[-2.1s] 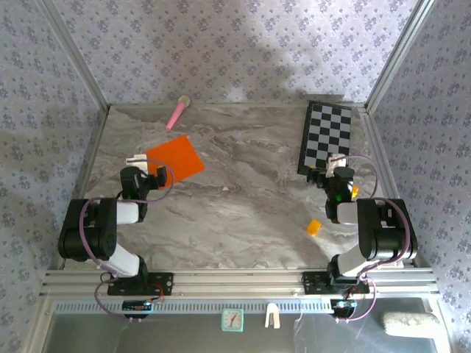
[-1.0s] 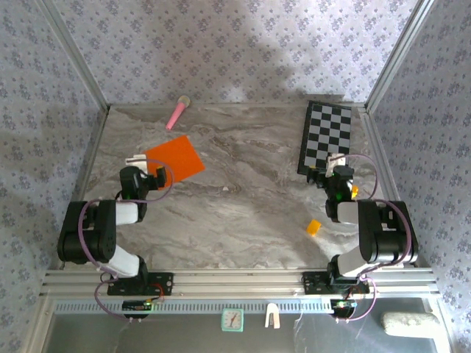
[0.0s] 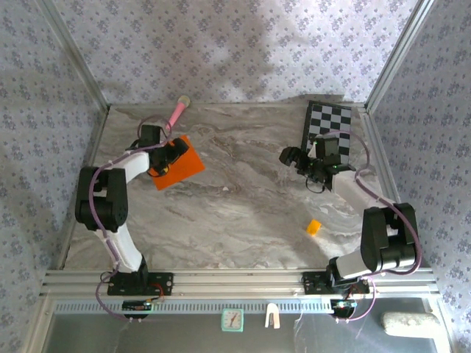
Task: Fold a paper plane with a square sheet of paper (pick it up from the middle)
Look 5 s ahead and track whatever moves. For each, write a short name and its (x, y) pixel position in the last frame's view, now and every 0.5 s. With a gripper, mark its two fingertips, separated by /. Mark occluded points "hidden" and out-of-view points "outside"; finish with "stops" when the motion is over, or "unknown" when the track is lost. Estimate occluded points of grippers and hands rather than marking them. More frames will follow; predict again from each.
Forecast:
orange square paper sheet: (173, 162) (180, 166) (208, 202) (208, 202) (208, 202) (208, 202) (218, 196) (234, 186) (234, 187) (231, 191) (228, 194)
robot's left gripper: (170, 166)/(185, 150) (181, 175)/(198, 162) (204, 213)/(226, 209) (198, 194)/(223, 194) (194, 199)/(218, 198) (195, 201)/(218, 200) (201, 201)/(212, 200) (230, 182)/(235, 179) (226, 191)/(230, 188) (223, 193)/(228, 191) (212, 197)/(224, 191)
robot's right gripper: (283, 157)/(302, 168) (273, 159)/(291, 171) (271, 161)/(291, 171) (268, 162)/(288, 172) (265, 167)/(286, 176) (264, 168)/(285, 177) (264, 168)/(285, 176) (256, 164)/(270, 172) (244, 187)/(248, 189) (236, 196)/(237, 197) (235, 196)/(236, 197)

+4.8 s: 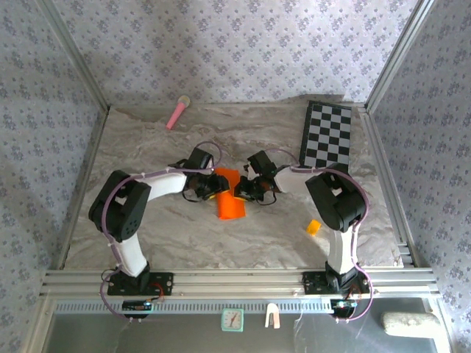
robot's left gripper: (217, 194)/(227, 189) (213, 198)/(226, 193) (212, 198)/(220, 196) (213, 198)/(218, 197) (212, 198)/(219, 196) (212, 199)/(219, 197) (212, 199)/(219, 197) (212, 199)/(219, 197) (212, 199)/(219, 197) (209, 185)/(217, 183) (224, 194)/(226, 193)
robot's right gripper: (235, 196)/(236, 197) (232, 195)/(235, 196) (242, 186)/(246, 188) (243, 186)/(248, 189) (242, 188)/(247, 190) (239, 192)/(244, 194) (232, 193)/(235, 195) (229, 193)/(232, 195) (232, 198)/(234, 199) stops

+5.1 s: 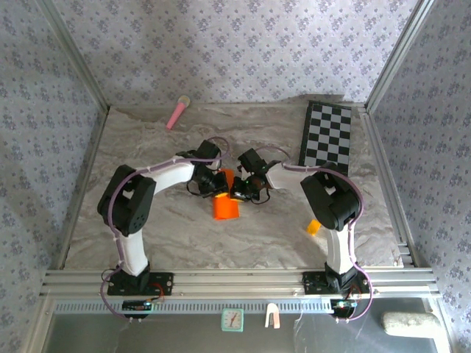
robot's left gripper: (225, 194)/(227, 194) (224, 197)/(225, 196) (218, 198)/(219, 197) (202, 195)/(203, 194) (221, 194)/(222, 193) (205, 186)/(206, 186) (220, 183)/(221, 182) (208, 178)/(209, 178) (204, 170)/(205, 169) (213, 178)/(214, 178) (200, 170)/(201, 170)

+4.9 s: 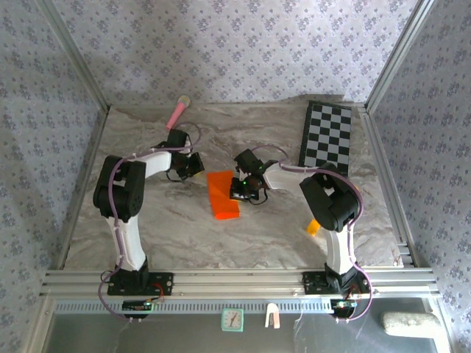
robot's left gripper: (202, 171)/(202, 170) (216, 183)/(217, 183) (218, 201)/(218, 200) (207, 202)/(208, 202) (218, 203)/(219, 203) (212, 208)/(212, 208) (217, 207)/(217, 207) (217, 215)/(218, 215) (212, 221)/(212, 221) (209, 208)/(213, 205) (219, 188)/(224, 184)
robot's right gripper: (235, 201)/(236, 201) (235, 201)/(236, 201) (235, 201)/(236, 201) (235, 202)/(236, 202) (235, 202)/(236, 202) (235, 202)/(236, 202) (235, 202)/(236, 202) (235, 202)/(236, 202) (235, 202)/(236, 202) (235, 199)/(235, 199) (238, 191)/(243, 193)

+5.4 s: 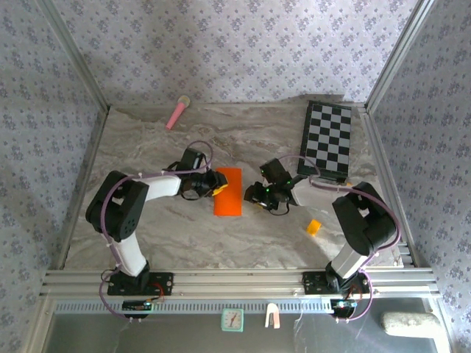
robot's right gripper: (247, 199)/(255, 203) (239, 200)/(248, 205) (237, 207)/(246, 211) (234, 207)/(241, 211) (236, 207)/(240, 209) (241, 208)/(241, 209) (242, 209)/(242, 209) (231, 201)/(231, 201) (226, 200)/(226, 200) stops

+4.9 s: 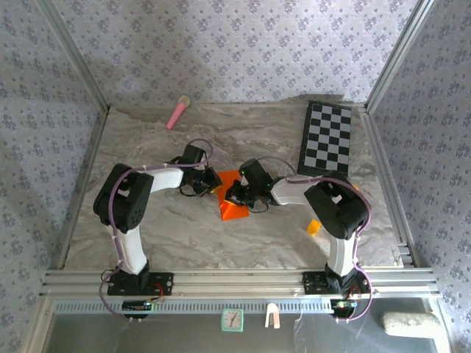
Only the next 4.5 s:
robot's left gripper: (219, 188)/(221, 186) (219, 188)/(221, 186) (219, 188)/(221, 186) (219, 188)/(221, 186) (219, 188)/(221, 186) (219, 188)/(221, 186) (217, 187)/(220, 185) (203, 175)/(206, 172) (219, 191)/(219, 190) (222, 197)/(222, 196)

